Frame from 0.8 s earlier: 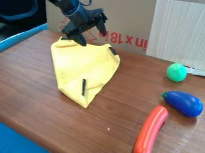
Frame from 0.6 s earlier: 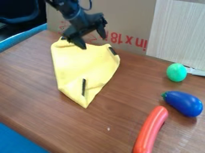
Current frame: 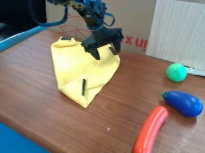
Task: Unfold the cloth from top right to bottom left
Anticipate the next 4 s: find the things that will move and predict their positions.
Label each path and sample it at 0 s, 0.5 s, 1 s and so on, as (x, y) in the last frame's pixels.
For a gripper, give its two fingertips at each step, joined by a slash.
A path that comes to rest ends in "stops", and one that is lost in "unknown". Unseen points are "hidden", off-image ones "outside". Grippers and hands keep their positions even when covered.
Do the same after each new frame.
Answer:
yellow cloth: (83, 68) (83, 68) (84, 68) (87, 68) (87, 68) (85, 68) (83, 67) (72, 66) (64, 67)
black robot gripper: (99, 59)/(118, 52) (105, 59)/(122, 53) (111, 58)/(122, 55) (113, 58)/(118, 56) (98, 48)/(102, 46) (72, 54)/(77, 52) (46, 59)/(51, 58) (25, 64)/(30, 63) (10, 68)/(16, 67)

